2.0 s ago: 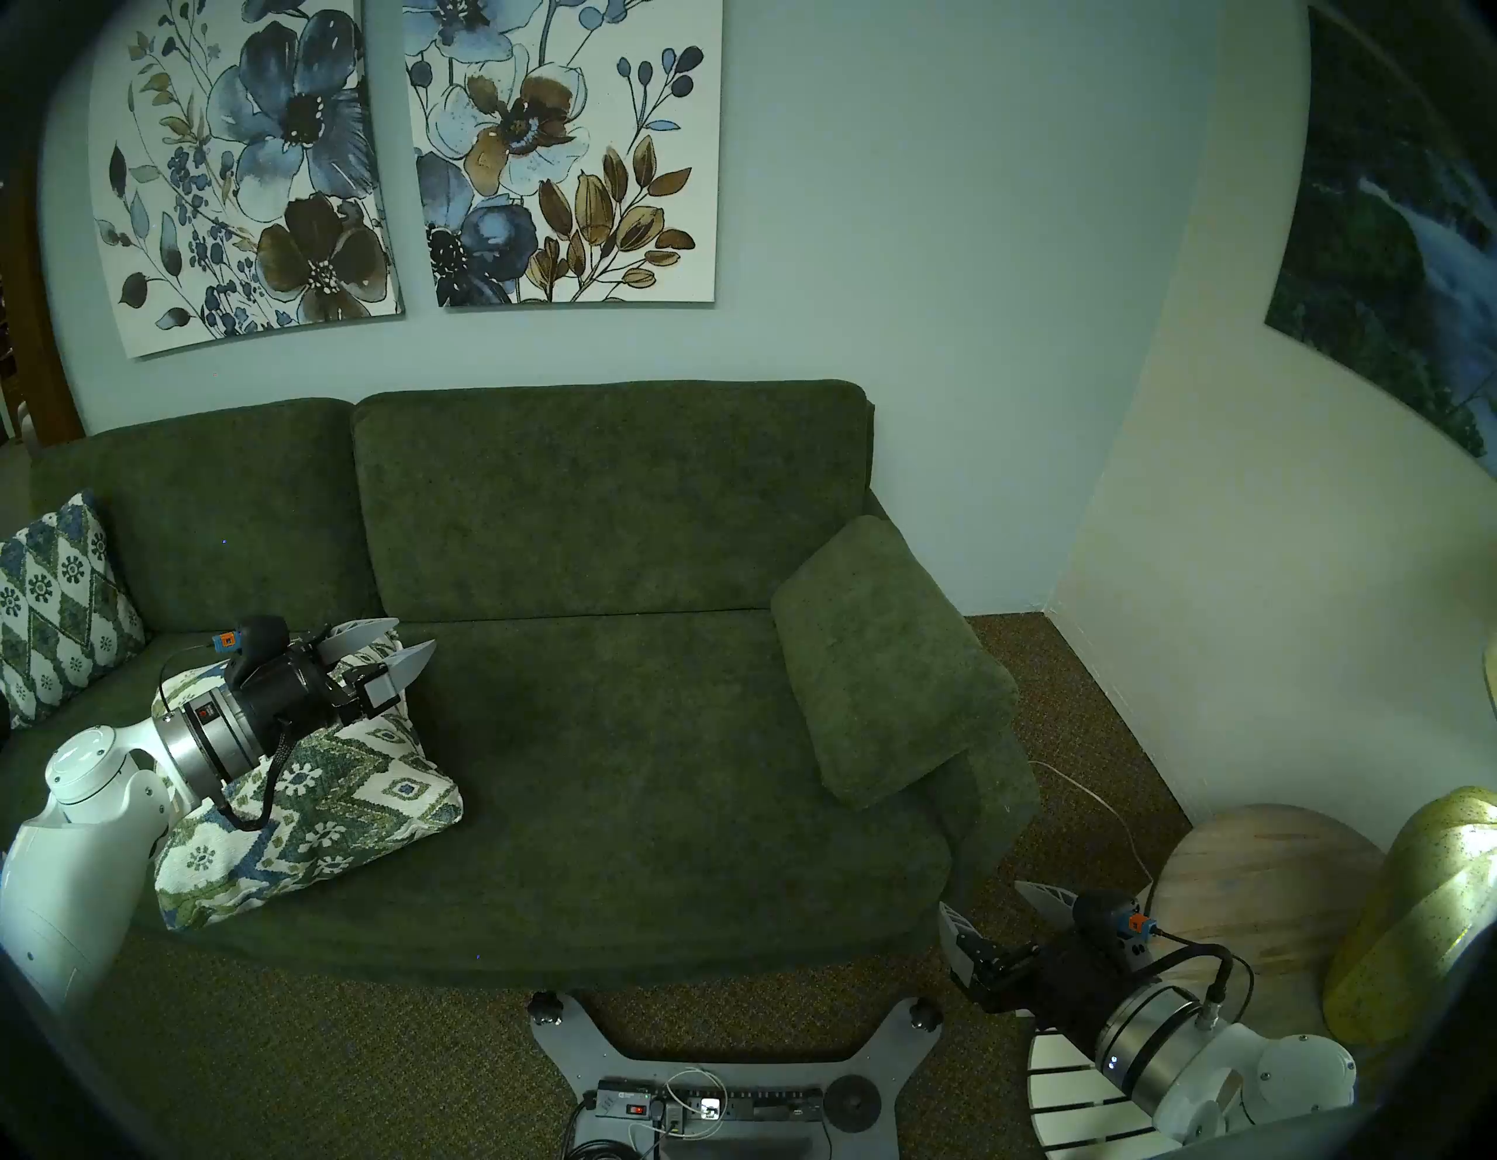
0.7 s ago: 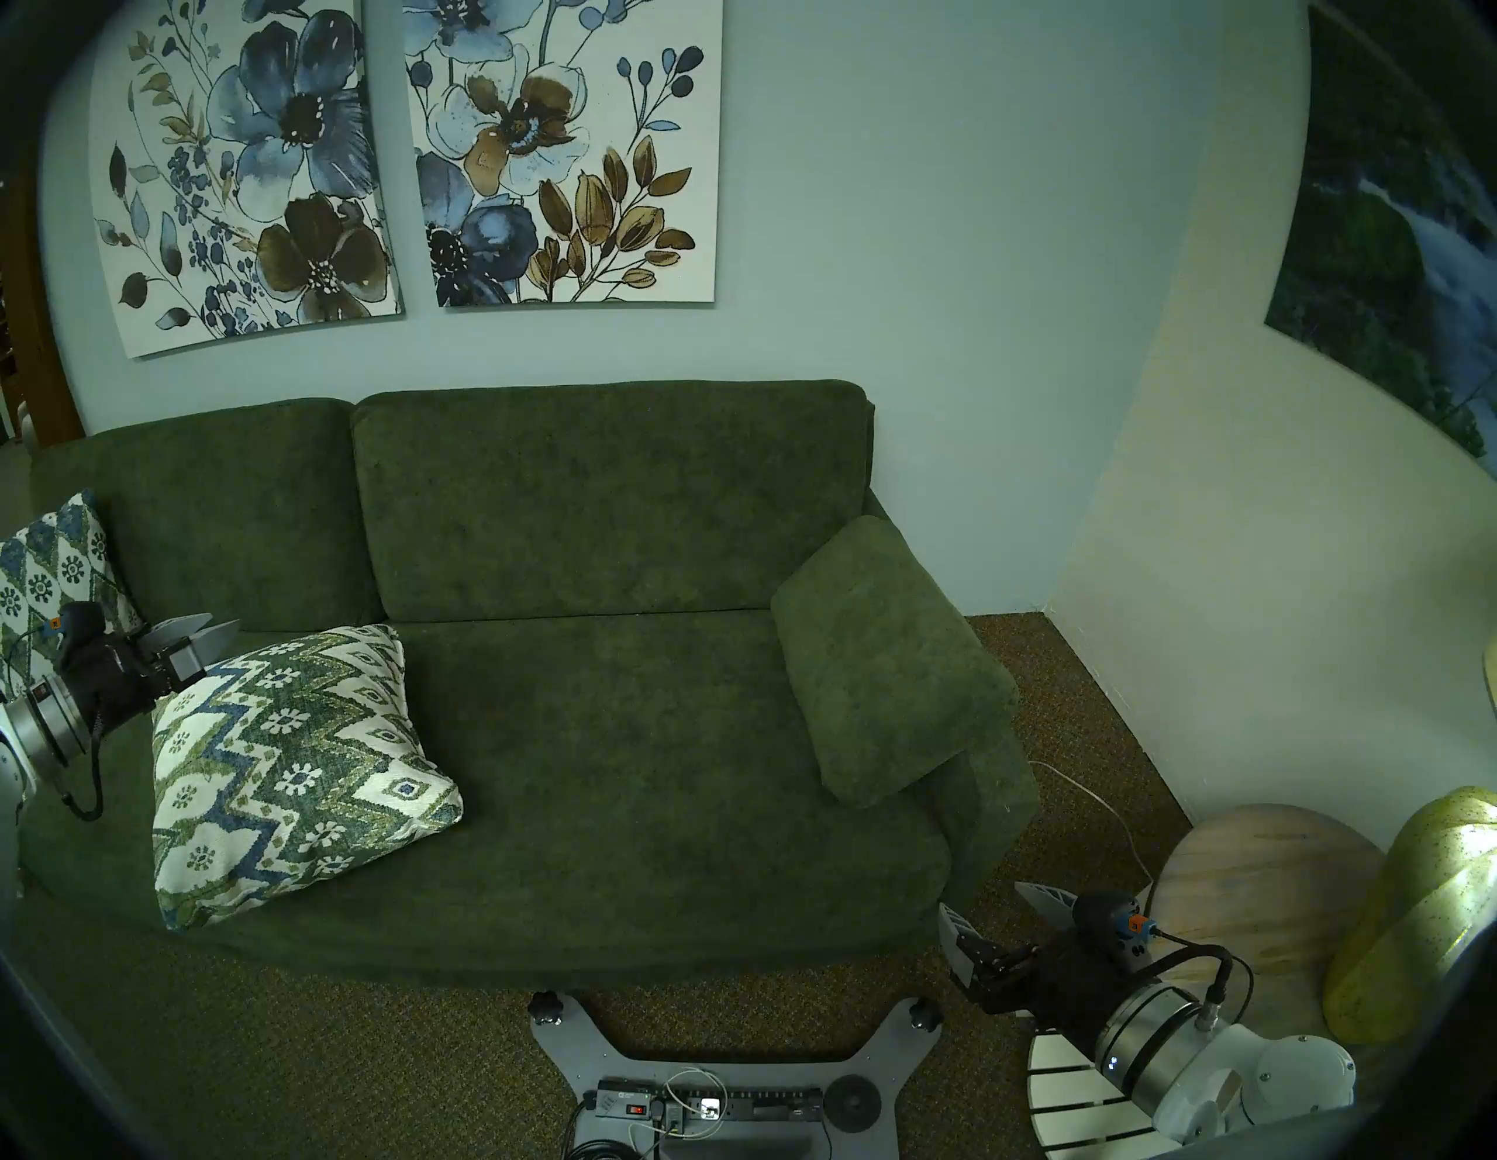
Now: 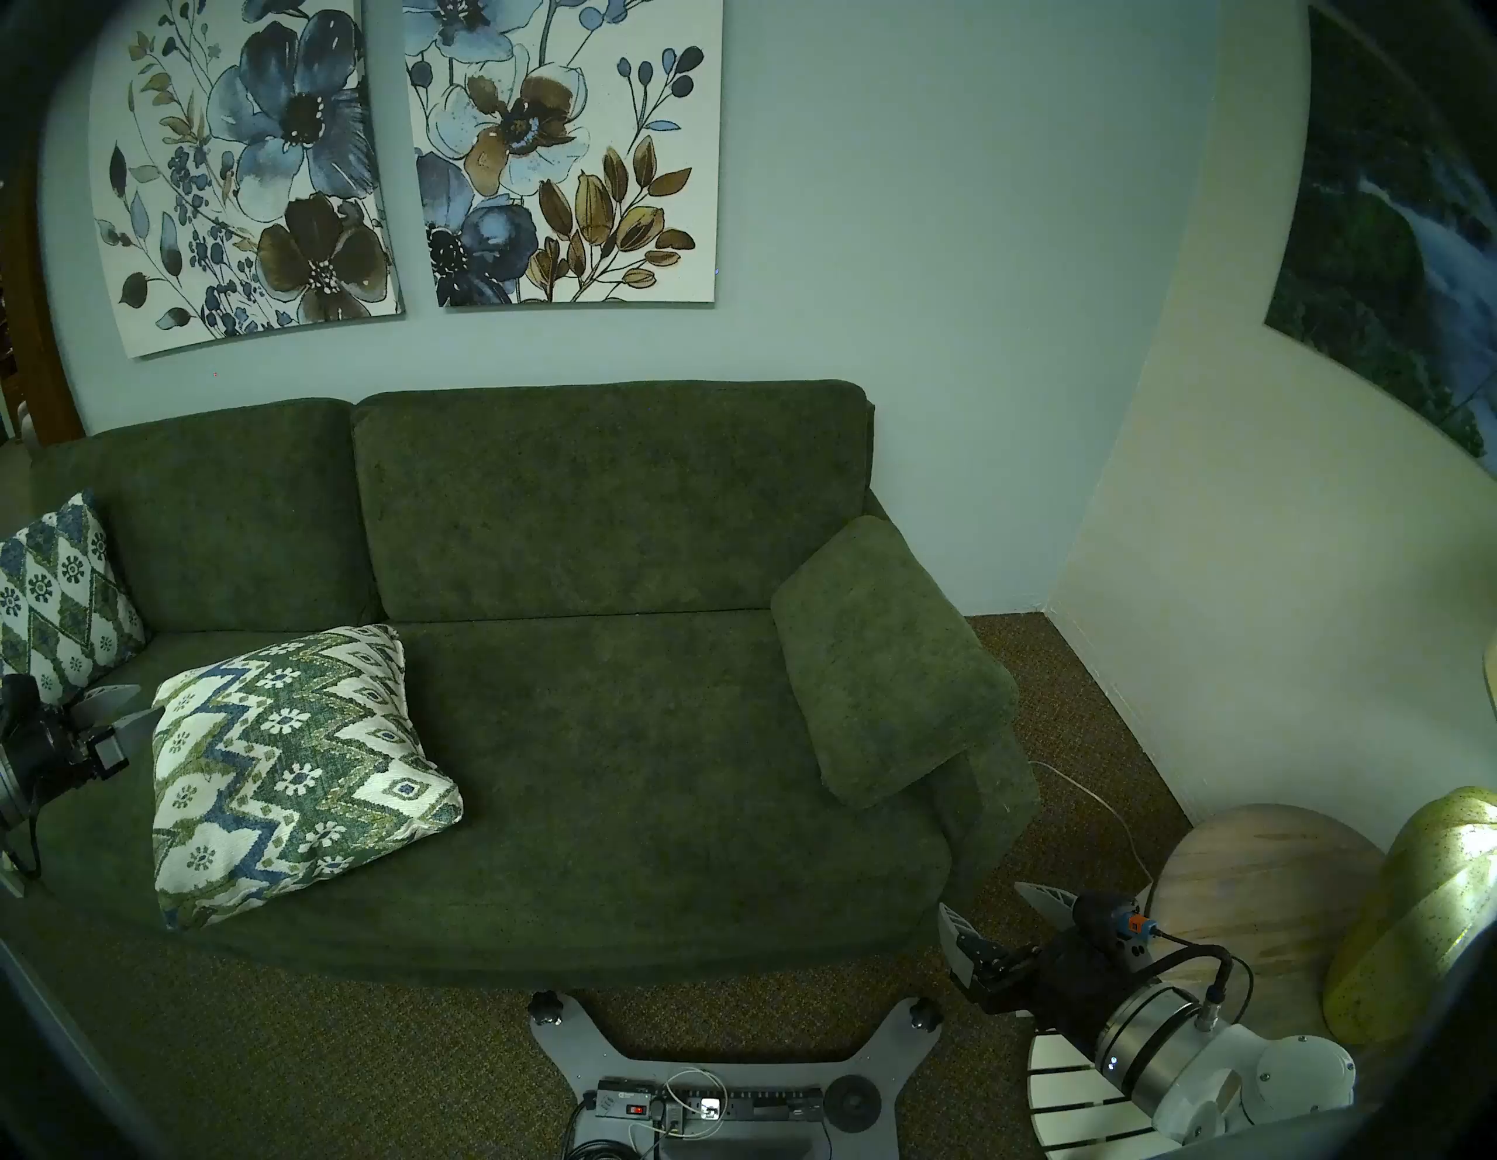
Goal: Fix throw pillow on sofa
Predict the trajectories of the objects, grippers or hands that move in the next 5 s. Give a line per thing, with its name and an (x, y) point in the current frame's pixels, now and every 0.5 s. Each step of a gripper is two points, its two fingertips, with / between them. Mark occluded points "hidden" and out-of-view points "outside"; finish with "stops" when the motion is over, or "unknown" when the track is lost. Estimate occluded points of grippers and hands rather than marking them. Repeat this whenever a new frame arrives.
green and white zigzag throw pillow: (292, 769) (292, 769) (292, 769) (292, 769) (292, 769) (292, 769) (293, 769) (297, 768) (310, 749) (338, 694) (400, 672)
robot's left gripper: (101, 704)/(120, 726) (104, 768)/(126, 788) (108, 812)/(130, 833) (116, 828)/(144, 850) (126, 845)/(156, 865) (143, 868)/(177, 885) (165, 874)/(205, 884) (204, 870)/(206, 870) (207, 821)/(209, 822) (218, 676)/(220, 676) (312, 621)/(313, 621)

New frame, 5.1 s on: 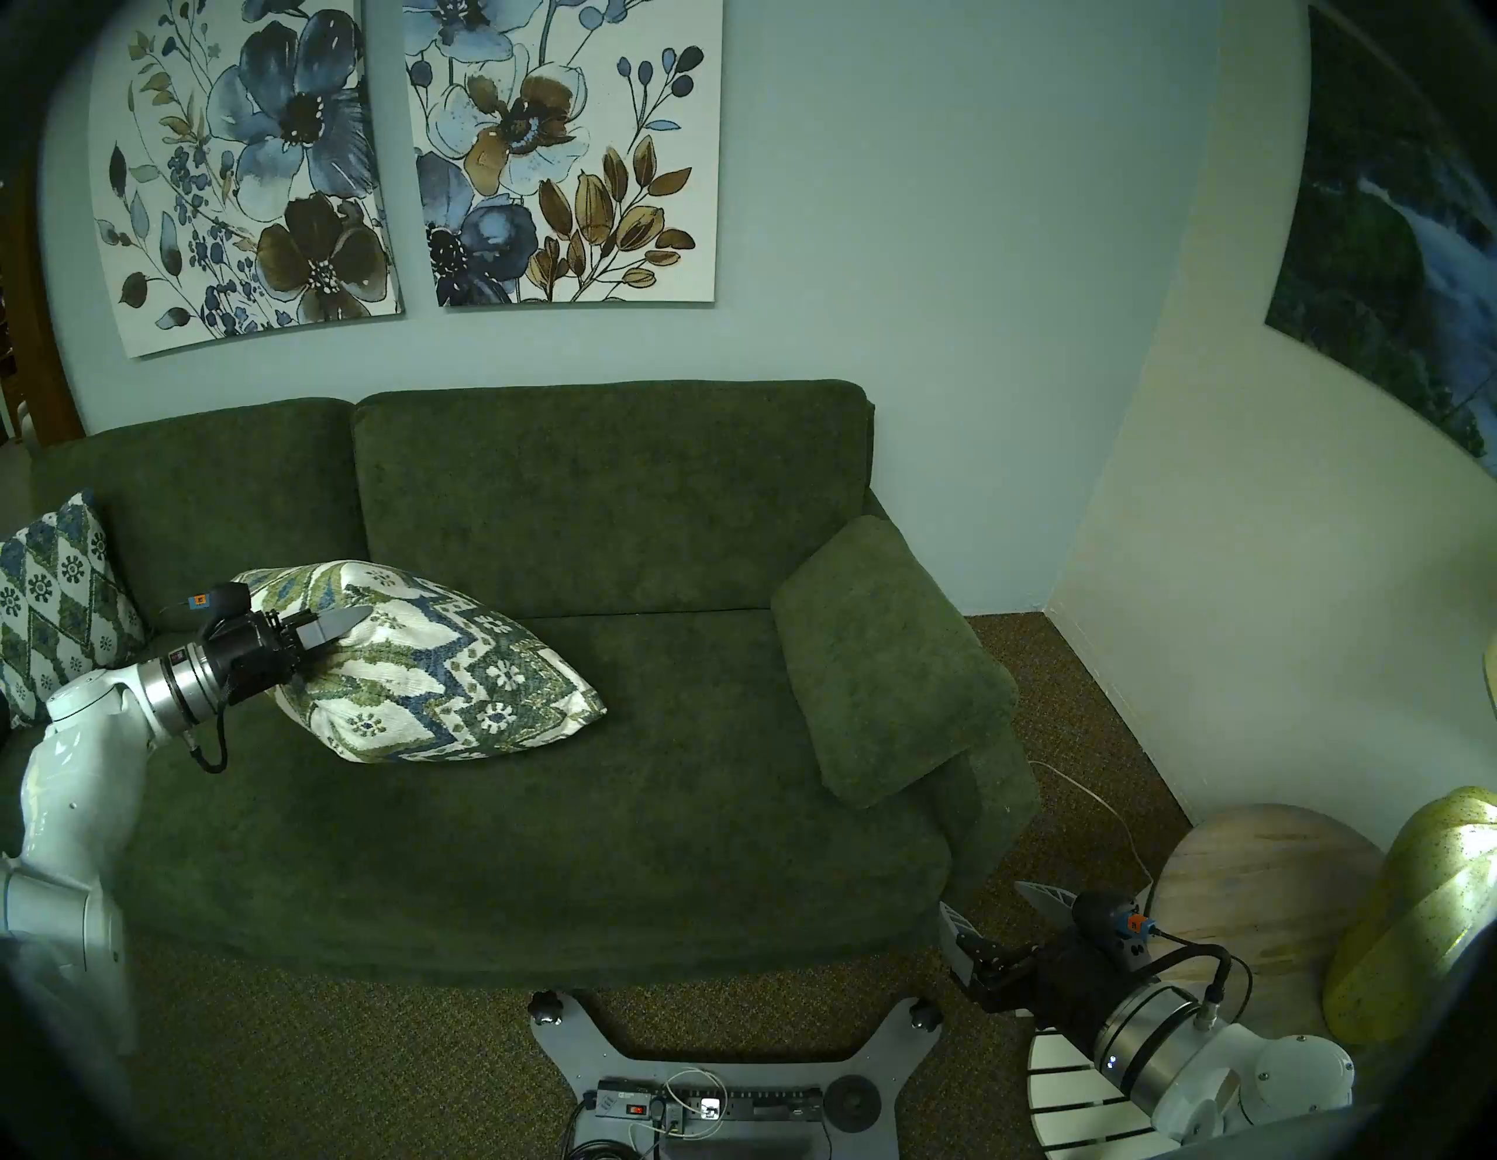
green and white zigzag throw pillow: (414, 669) (478, 663) (522, 658) (574, 670) (596, 704) (602, 706) (618, 690) (649, 679) (663, 676) stops
robot's left gripper: (329, 616)/(329, 617) (388, 601)/(389, 602) (418, 575)/(419, 575) (446, 506)/(447, 507) (476, 546)/(477, 546) (474, 579)/(475, 578) (510, 550)/(512, 550) (567, 526)/(569, 526) (584, 522)/(586, 522) stops
robot's right gripper: (1044, 916)/(971, 938) (1044, 916)/(971, 938) (1044, 916)/(971, 938) (1044, 916)/(971, 938) (1044, 916)/(971, 938) (1043, 916)/(971, 939) (1043, 917)/(971, 939) (1043, 917)/(971, 939) (1033, 917)/(961, 941) (963, 889)/(894, 922) (888, 852)/(824, 892)

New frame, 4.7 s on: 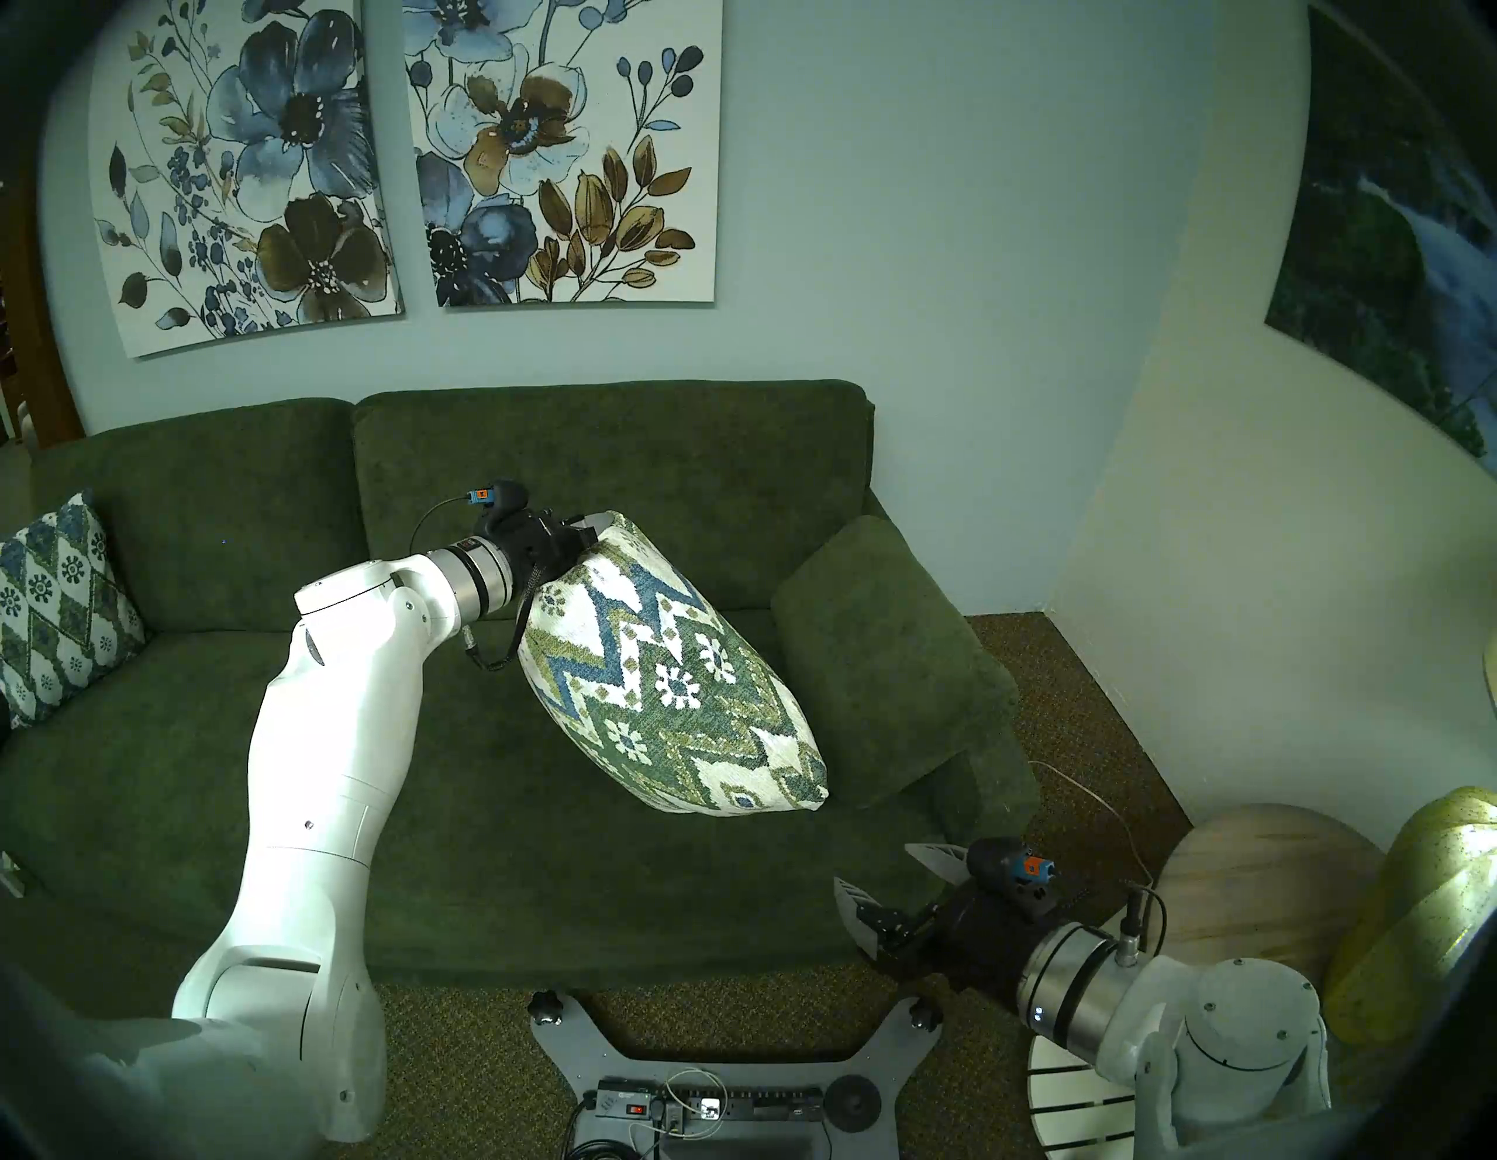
robot's right gripper: (937, 872)/(870, 907) (862, 845)/(799, 887) (837, 815)/(774, 860) (836, 787)/(776, 834) (853, 784)/(795, 837) (888, 796)/(830, 851) (876, 789)/(820, 843) (869, 752)/(816, 805) (845, 750)/(797, 800) (814, 761)/(769, 813) (797, 757)/(748, 811)

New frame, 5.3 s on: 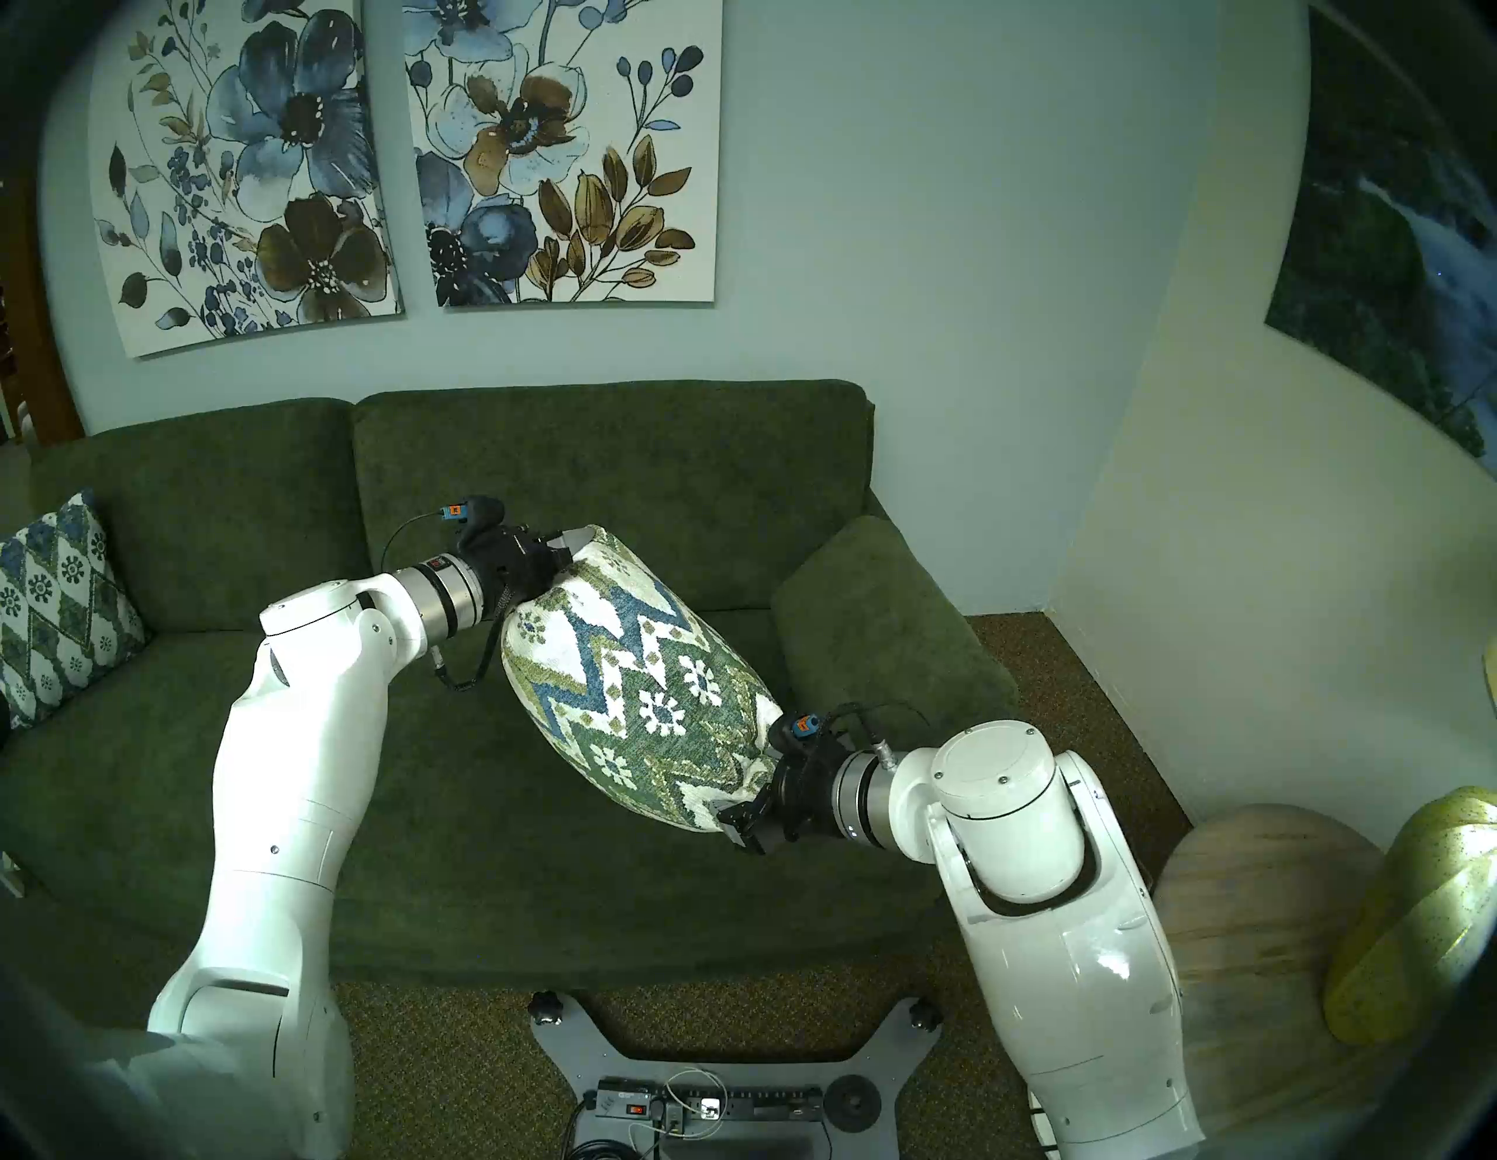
green and white zigzag throw pillow: (639, 683) (629, 688) (637, 690) (643, 693) (639, 694) (644, 691) (651, 682) (668, 665) (684, 649) (697, 641) (719, 635)
robot's left gripper: (563, 537)/(565, 536) (559, 542)/(560, 542) (542, 539)/(576, 535) (537, 539)/(577, 533) (520, 539)/(561, 534) (522, 540)/(562, 536) (519, 527)/(559, 524) (517, 525)/(557, 521) (462, 496)/(501, 498) (448, 575)/(485, 592) (496, 593)/(535, 611)
robot's right gripper: (790, 762)/(740, 812) (762, 781)/(740, 801) (770, 781)/(764, 786) (779, 785)/(774, 788) (778, 788)/(773, 791) (784, 783)/(779, 787) (792, 775)/(787, 777) (823, 743)/(817, 744) (833, 736)/(828, 737) (839, 733)/(834, 734) (871, 739)/(866, 739)

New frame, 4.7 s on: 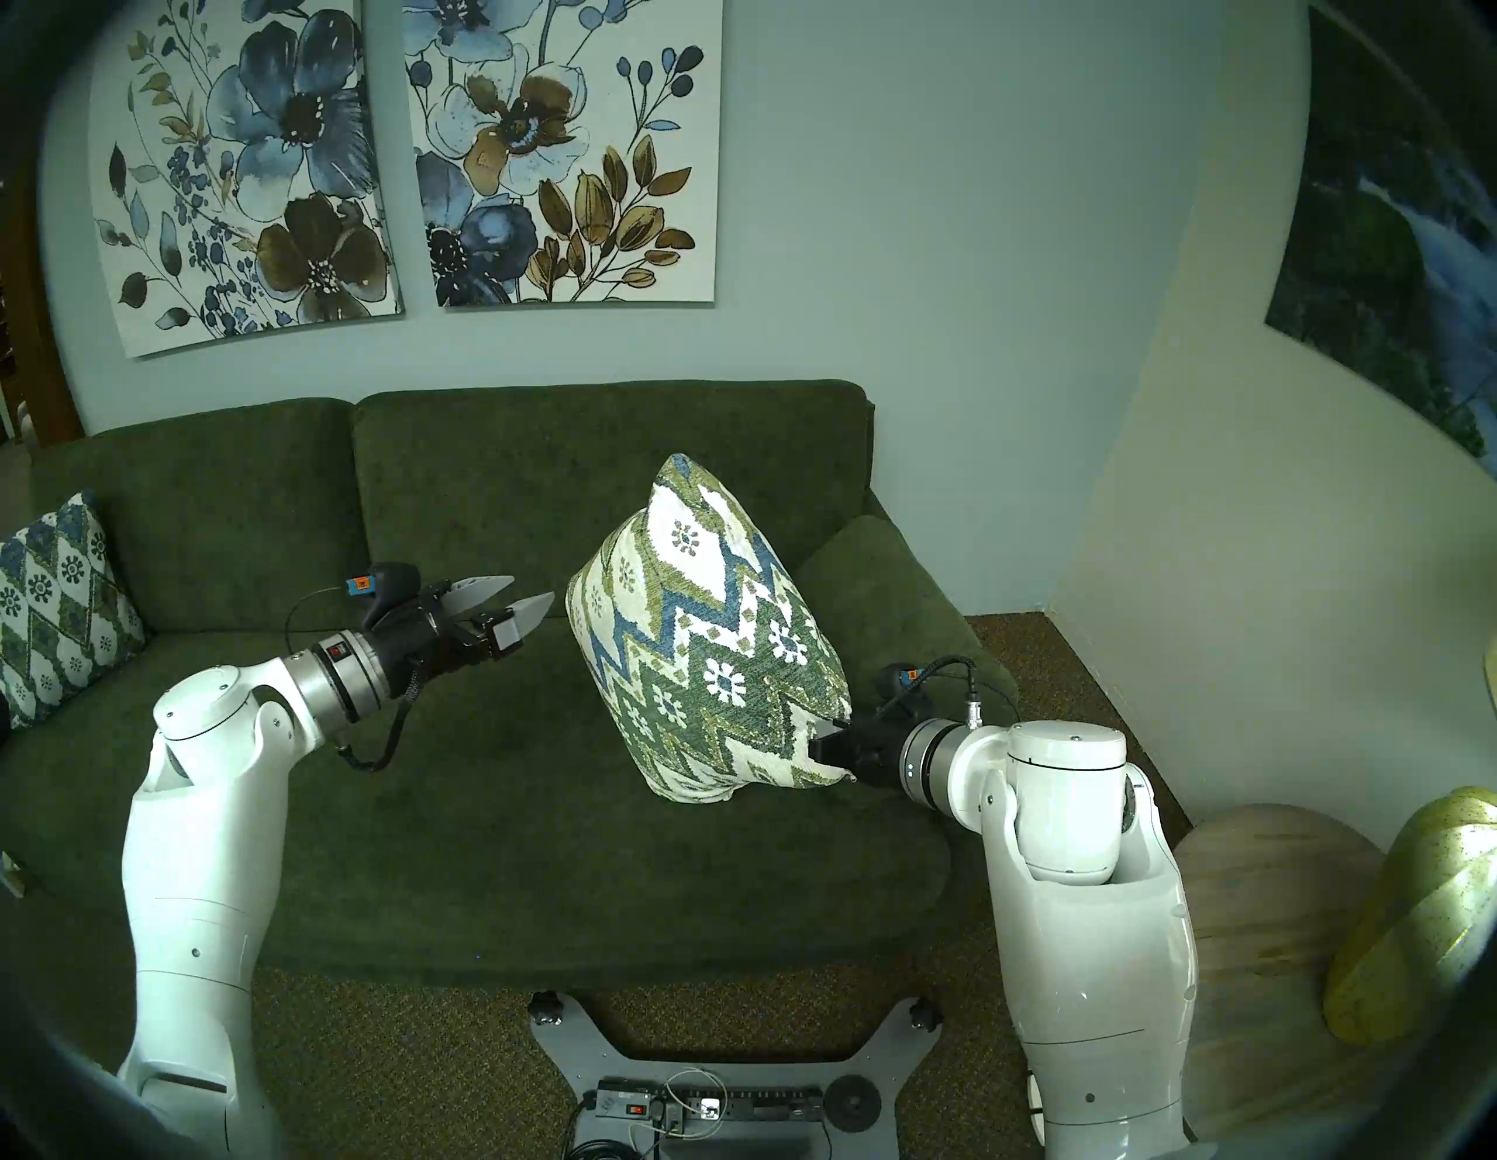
green and white zigzag throw pillow: (702, 638) (730, 633) (758, 628) (772, 624) (768, 624) (767, 624) (764, 633) (764, 642) stops
robot's left gripper: (477, 589)/(515, 608) (476, 611)/(512, 628) (358, 686)/(384, 697) (335, 723)/(349, 738) (327, 731)/(338, 753) stops
robot's right gripper: (847, 736)/(842, 737) (878, 738)/(873, 738) (874, 707)/(870, 707) (863, 687)/(859, 688) (850, 682)/(847, 684) (856, 663)/(853, 665) (848, 631)/(844, 634) (855, 595)/(852, 598) (871, 615)/(868, 617) (929, 582)/(877, 614) (953, 590)/(893, 629)

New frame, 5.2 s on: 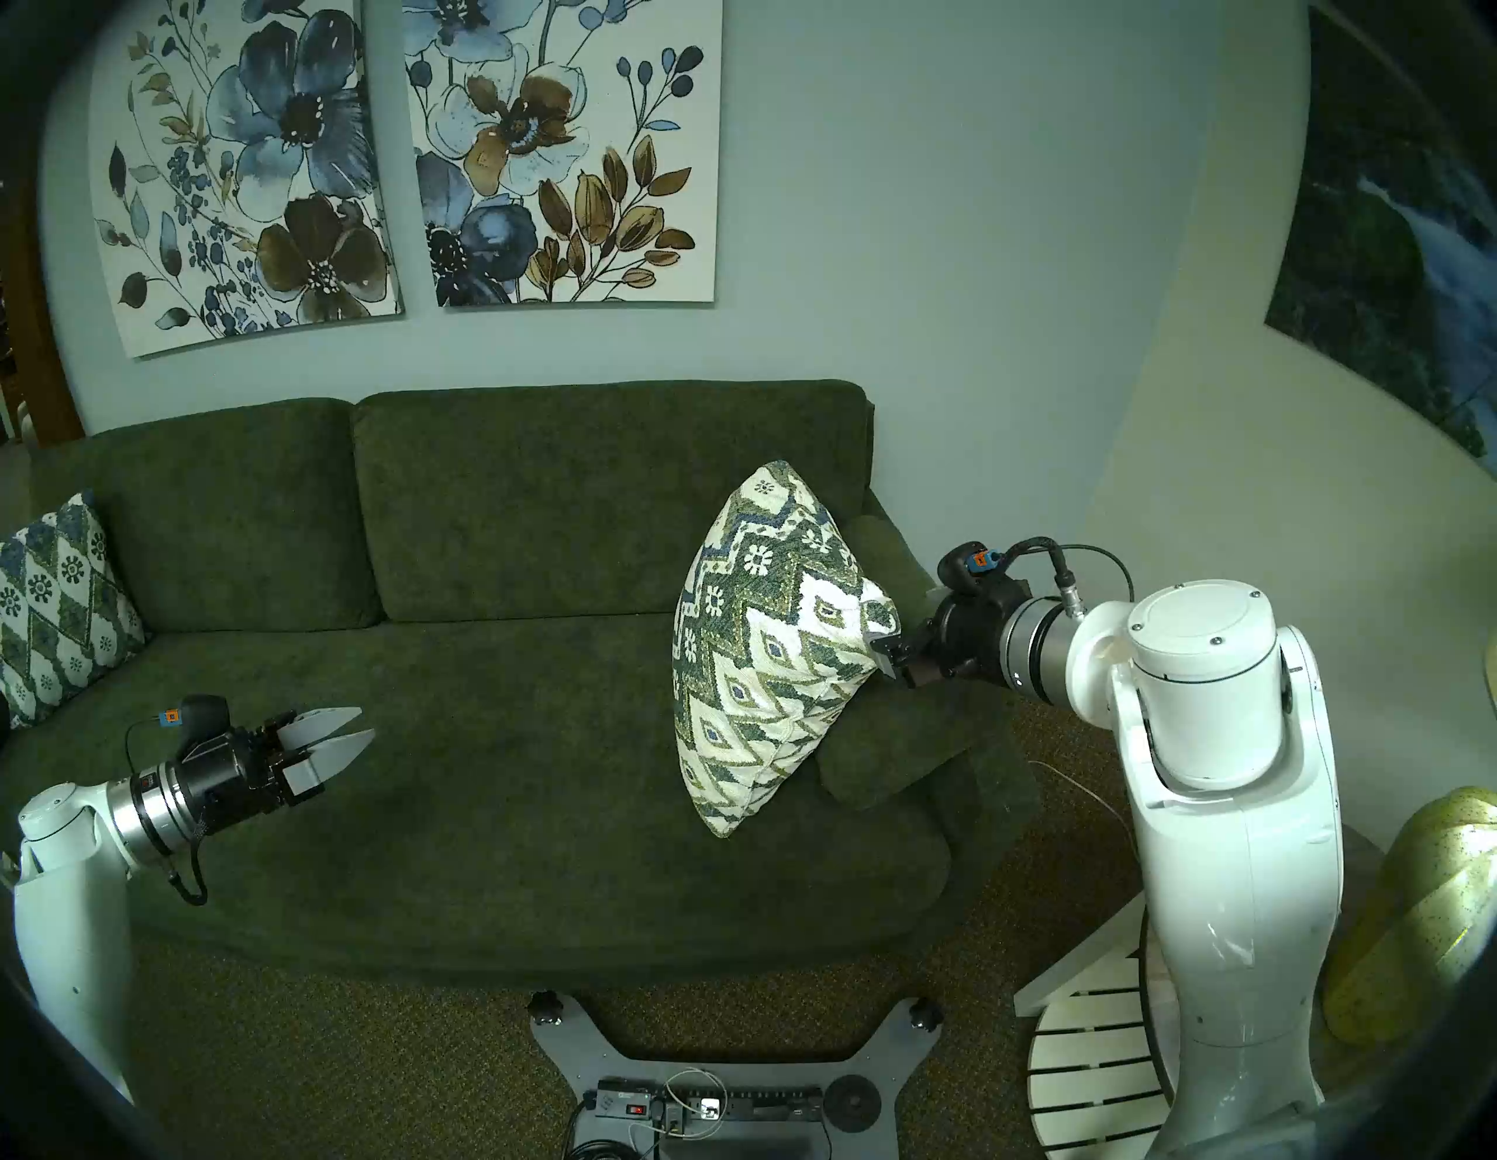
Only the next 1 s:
robot's right gripper: (955, 603)/(894, 644) (942, 651)/(879, 697) (974, 753)/(911, 784)

